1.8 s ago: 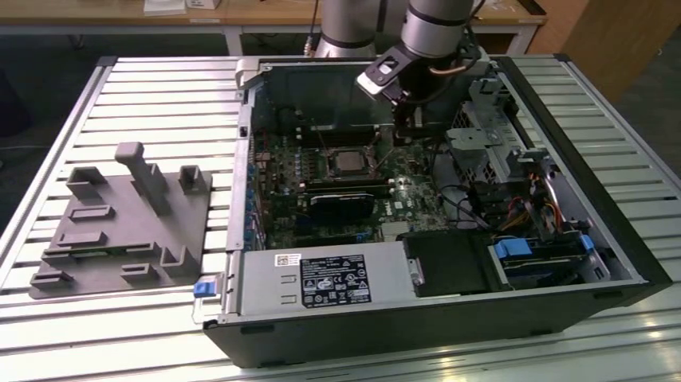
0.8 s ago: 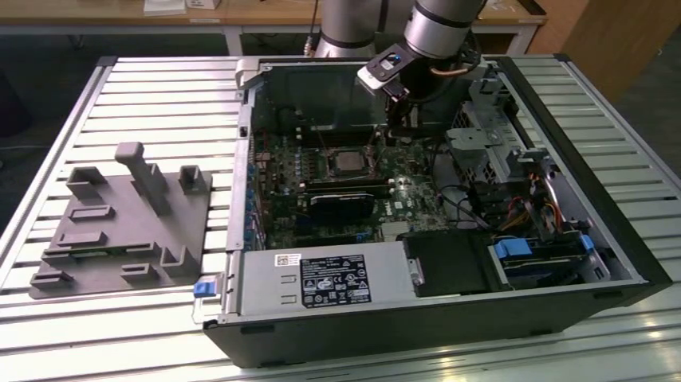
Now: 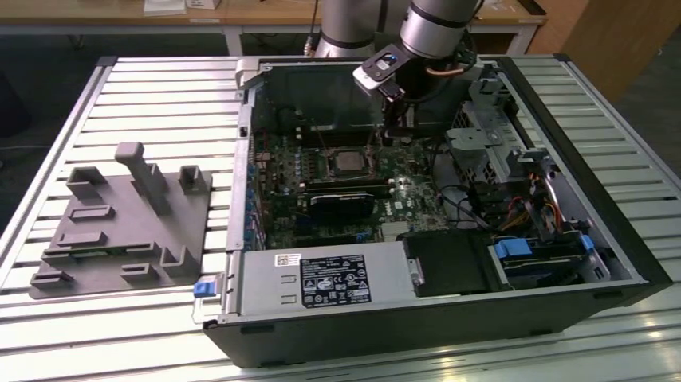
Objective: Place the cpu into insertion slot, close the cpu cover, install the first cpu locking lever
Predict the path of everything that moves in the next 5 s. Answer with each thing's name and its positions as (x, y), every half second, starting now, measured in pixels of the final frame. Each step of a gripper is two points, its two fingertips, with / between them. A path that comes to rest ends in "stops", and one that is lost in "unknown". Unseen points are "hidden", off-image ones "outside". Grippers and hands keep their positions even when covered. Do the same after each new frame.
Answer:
metal CPU socket cover: (378, 147) (374, 147) (371, 147) (369, 147) (368, 147) stops

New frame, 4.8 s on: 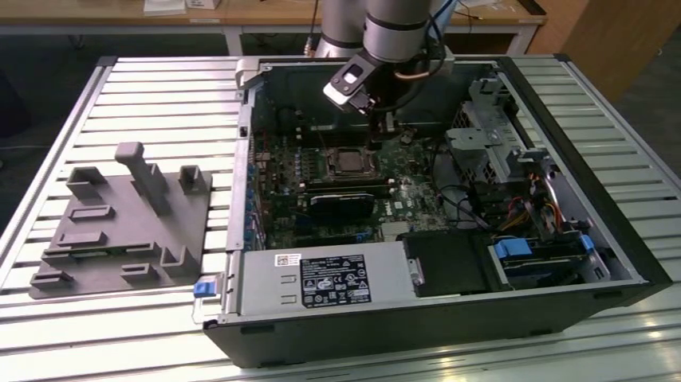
metal CPU socket cover: (364, 149) (361, 150) (358, 151) (356, 153) (355, 155) (353, 156) stops
gripper: (374, 154)/(373, 153) (370, 155)/(370, 155) (366, 156)/(366, 156) (360, 157)/(360, 157) (353, 158)/(353, 158) stops

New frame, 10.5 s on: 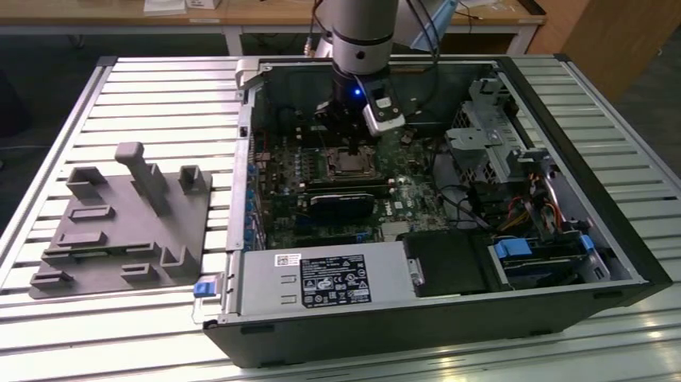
gripper: (354, 156)/(354, 156) (354, 157)/(354, 157) (353, 158)/(353, 158) (352, 159)/(351, 159) (351, 160)/(350, 160) (344, 160)/(344, 160) (339, 161)/(339, 161) (338, 163)/(338, 163) stops

